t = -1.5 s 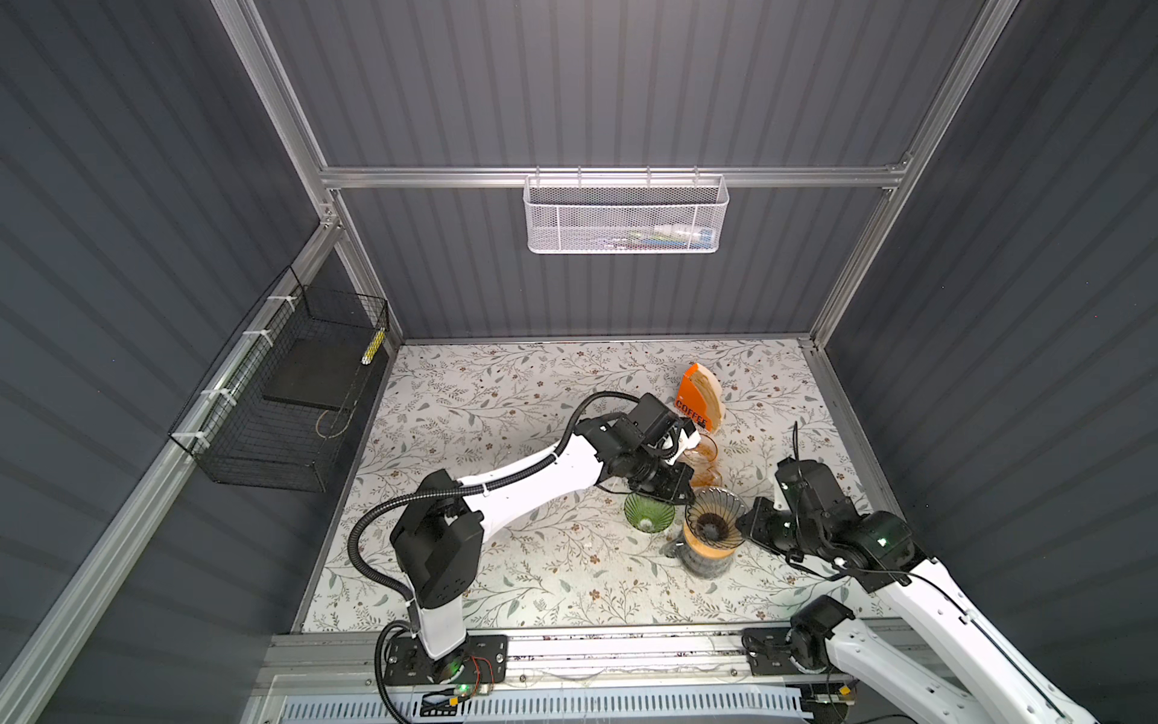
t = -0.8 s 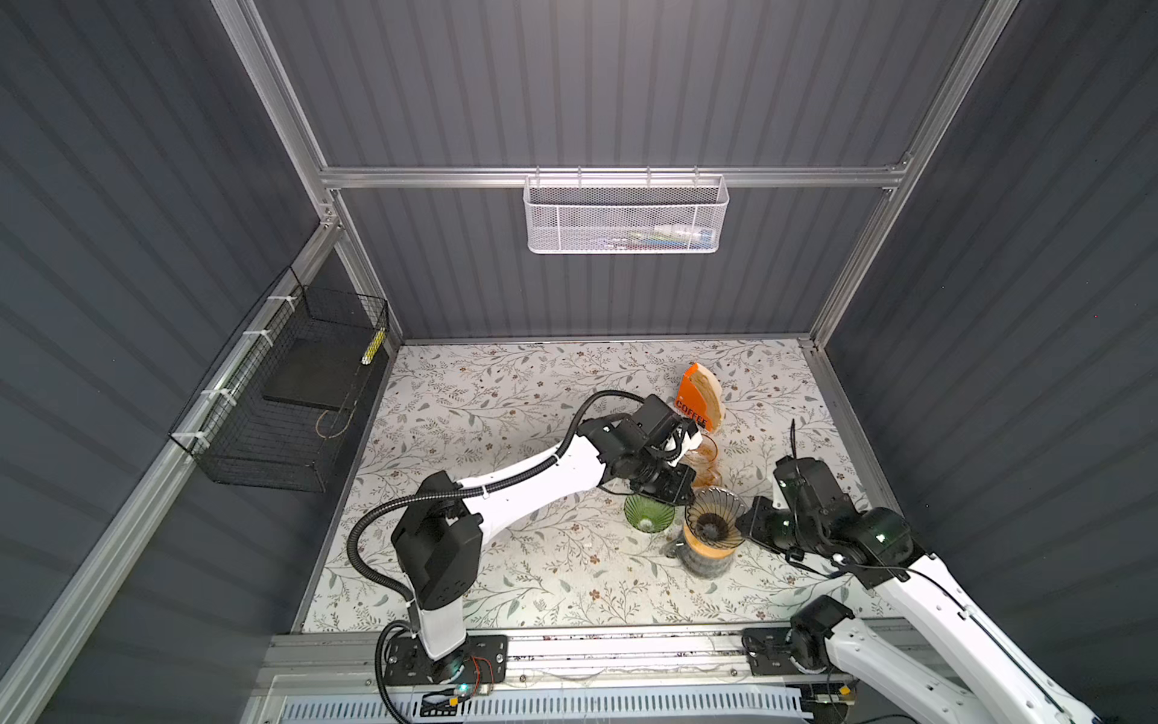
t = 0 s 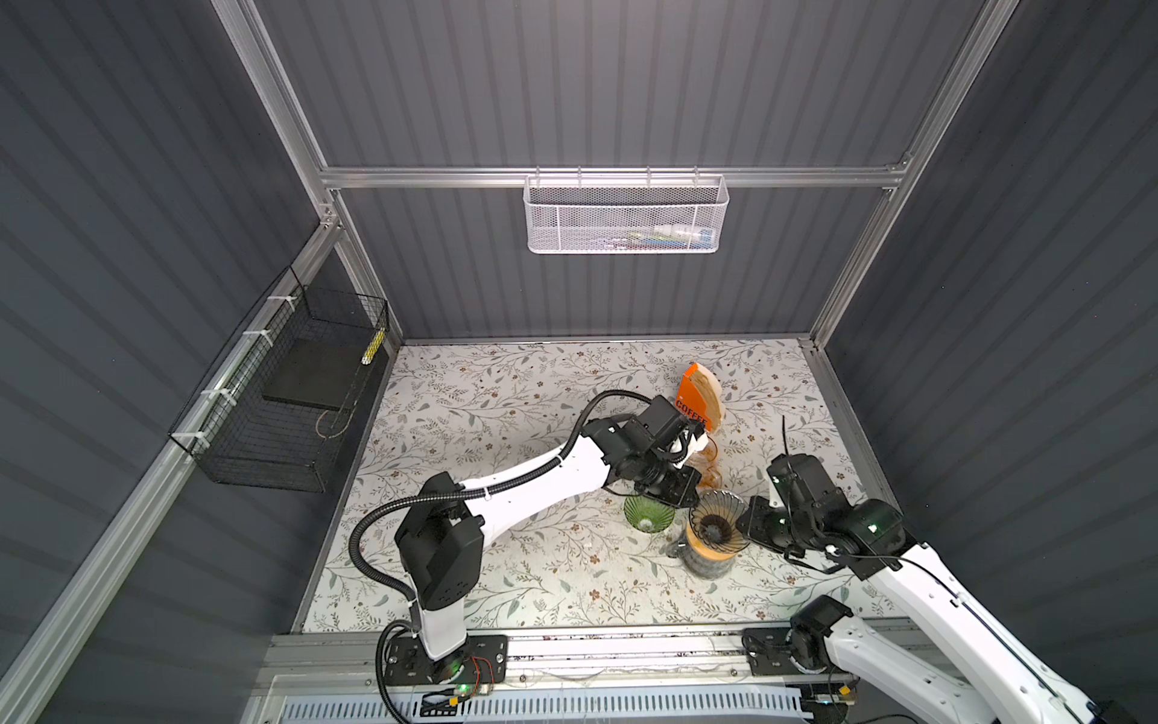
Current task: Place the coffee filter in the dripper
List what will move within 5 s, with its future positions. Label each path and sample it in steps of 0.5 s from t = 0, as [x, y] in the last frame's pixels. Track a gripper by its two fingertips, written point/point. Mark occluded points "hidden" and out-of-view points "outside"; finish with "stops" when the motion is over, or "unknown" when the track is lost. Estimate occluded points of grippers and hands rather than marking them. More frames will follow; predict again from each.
robot's left gripper: [696, 505]/[697, 505] [699, 508]/[700, 508] [688, 508]/[696, 512] [685, 504]/[695, 508] [691, 496]/[703, 501] [695, 499]/[707, 504] [688, 468]/[701, 472] [664, 423]/[676, 423] [645, 407]/[655, 404] stops
robot's right gripper: [736, 521]/[742, 523] [736, 520]/[745, 523] [735, 509]/[746, 513] [739, 510]/[751, 515] [742, 508]/[754, 513] [742, 506]/[756, 511] [747, 475]/[758, 479] [749, 428]/[757, 431] [731, 428]/[738, 430] [716, 415]/[722, 416] [711, 413]/[716, 414]

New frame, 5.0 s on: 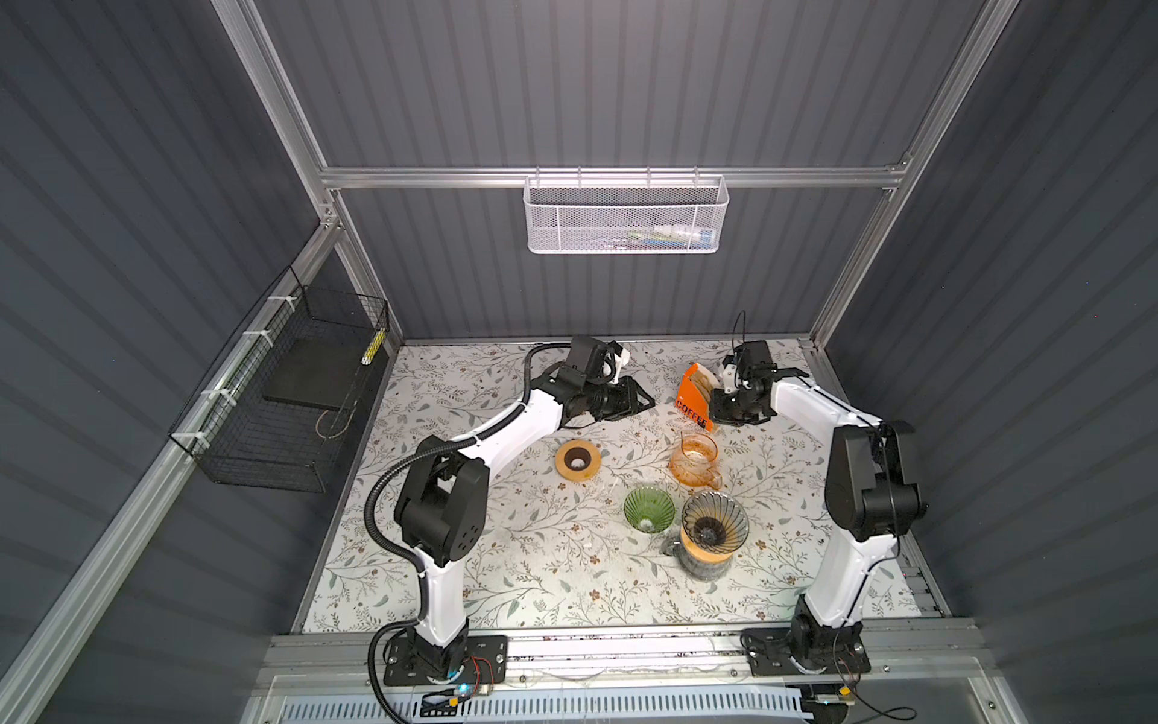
brown paper coffee filter: [709, 393] [709, 393] [709, 393] [709, 393] [709, 393] [709, 393] [711, 396] [716, 402] [722, 409] [734, 418] [746, 434]
robot's right gripper: [711, 413]/[716, 414] [711, 414]/[716, 415] [709, 410]/[714, 411] [709, 410]/[715, 411] [711, 412]/[711, 412] [712, 412]/[712, 412] [713, 412]/[713, 412] [720, 414]/[720, 414] [725, 418]/[725, 418] [736, 423]/[736, 423] [746, 440]/[746, 440]

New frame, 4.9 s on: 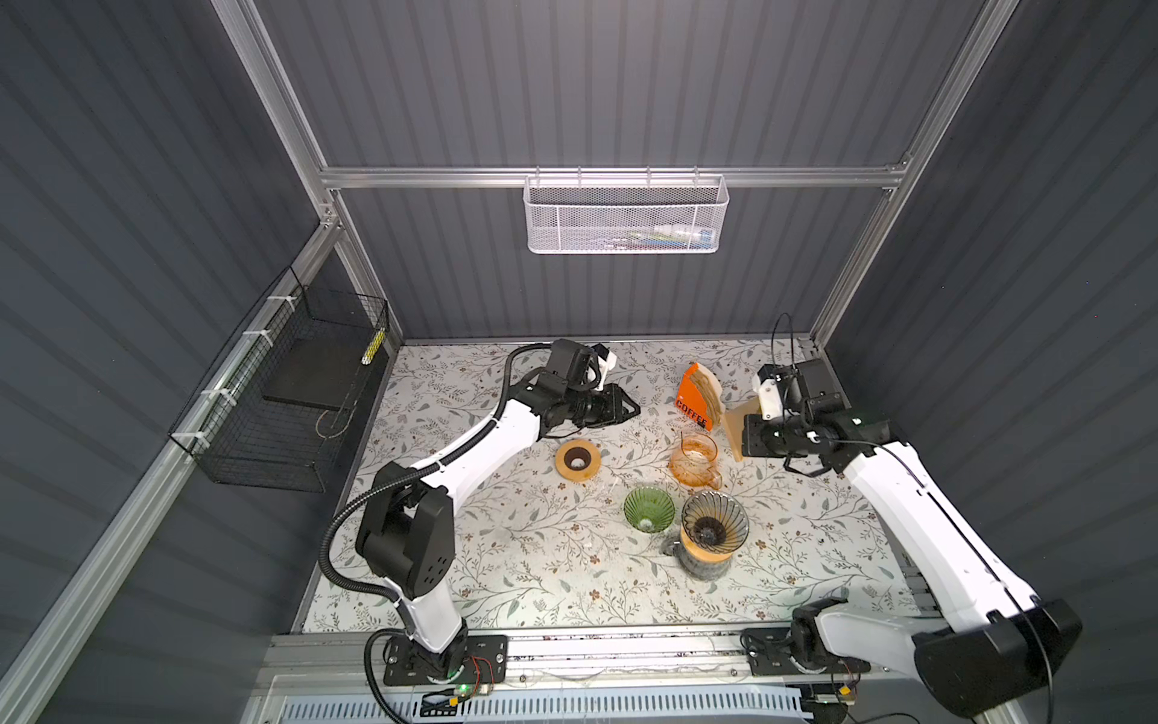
brown paper coffee filter: [744, 429] [756, 454] [749, 503] [733, 516] stops
robot's left gripper: [628, 412]/[638, 410] [621, 410]/[632, 409] [618, 410]/[629, 408] [616, 415]/[627, 414] [614, 418]/[625, 417] [612, 421]/[623, 421] [655, 427]/[666, 430] [720, 486]/[728, 489] [734, 504]/[740, 507] [719, 516]/[724, 518] [716, 511]/[722, 514]
robot's right gripper: [744, 436]/[744, 436] [759, 467]/[759, 467] [754, 513]/[754, 513] [734, 516]/[735, 516] [729, 523]/[729, 523] [712, 522]/[724, 518] [718, 494]/[731, 493] [752, 516]/[758, 517] [742, 508]/[745, 508] [733, 506]/[736, 507] [731, 505]/[734, 506]

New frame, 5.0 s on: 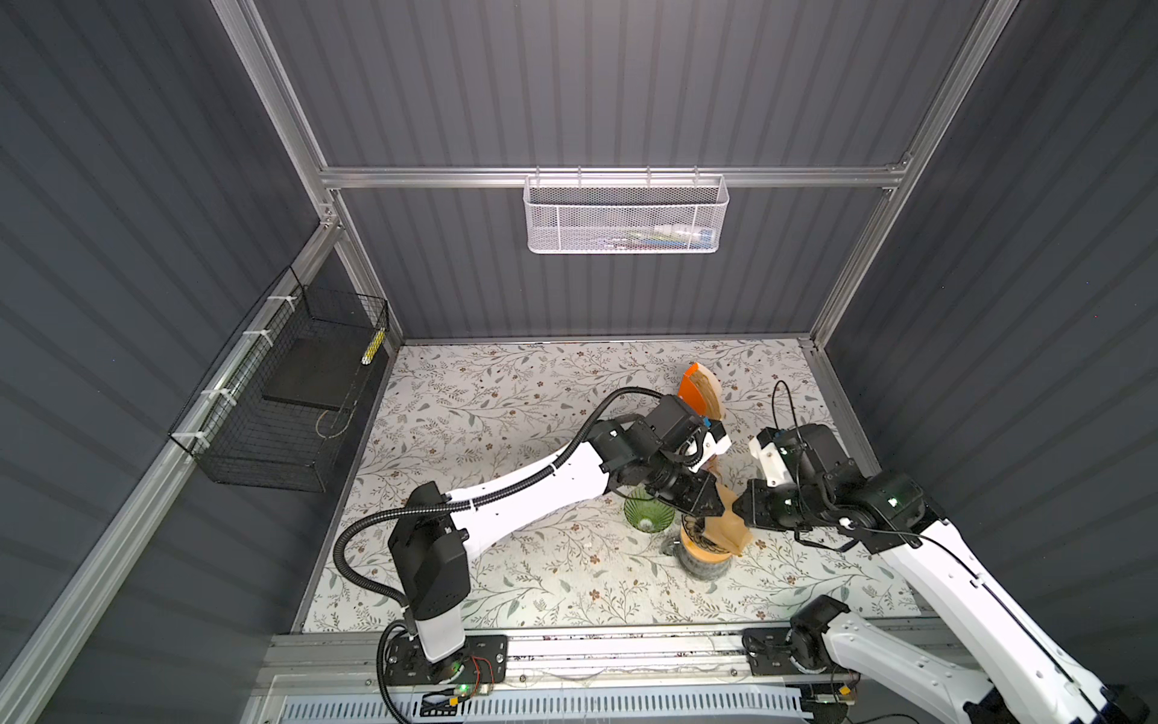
robot's left gripper: [716, 511]/[722, 514] [711, 517]/[716, 519] [708, 520]/[713, 522] [705, 522]/[709, 524] [702, 524]/[706, 526] [702, 522]/[706, 523] [703, 512]/[707, 514] [698, 516]/[702, 518] stops

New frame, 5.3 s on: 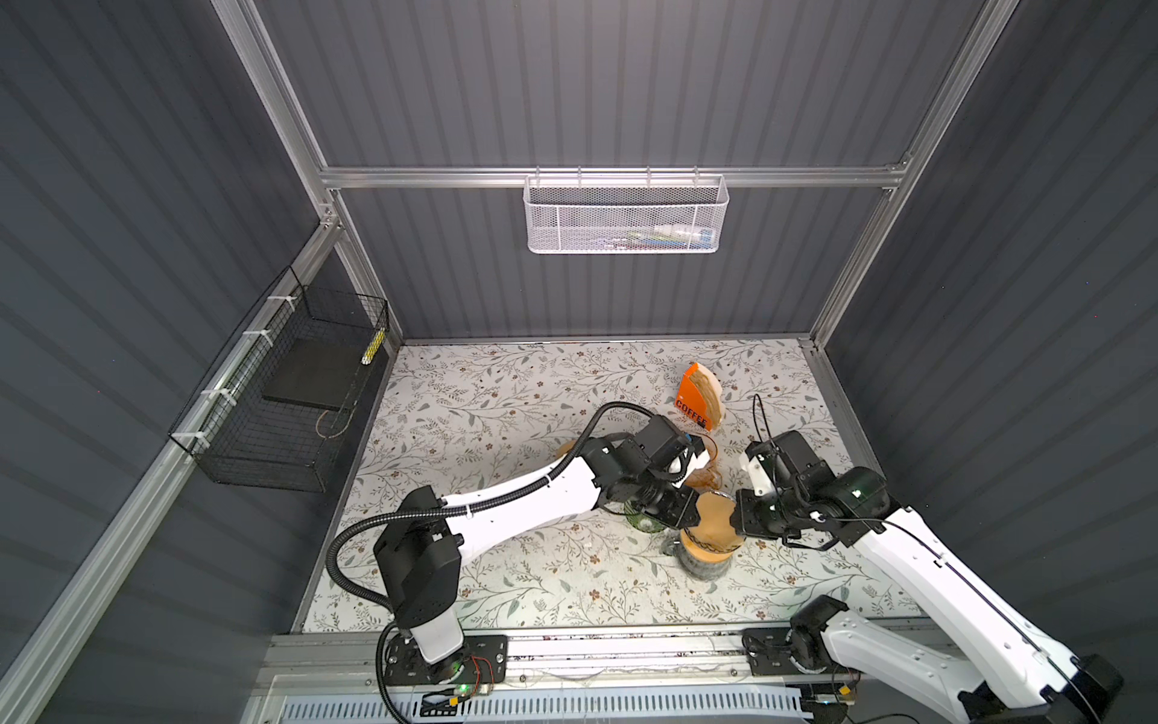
robot's left gripper: [694, 521]/[698, 523] [695, 520]/[698, 522] [694, 519]/[697, 521] [696, 514]/[700, 516] [695, 507]/[699, 508] [666, 466]/[670, 467] [622, 429]/[626, 428] [621, 418]/[625, 418] [631, 415]/[635, 414] stops
robot's right gripper: [730, 519]/[731, 519] [729, 519]/[730, 519] [730, 517]/[731, 517] [731, 517]/[732, 517] [733, 508]/[735, 508] [736, 492]/[738, 493] [721, 455]/[724, 455] [727, 449]/[730, 449] [732, 452]/[745, 456] [716, 459]/[730, 461] [710, 459]/[723, 460]

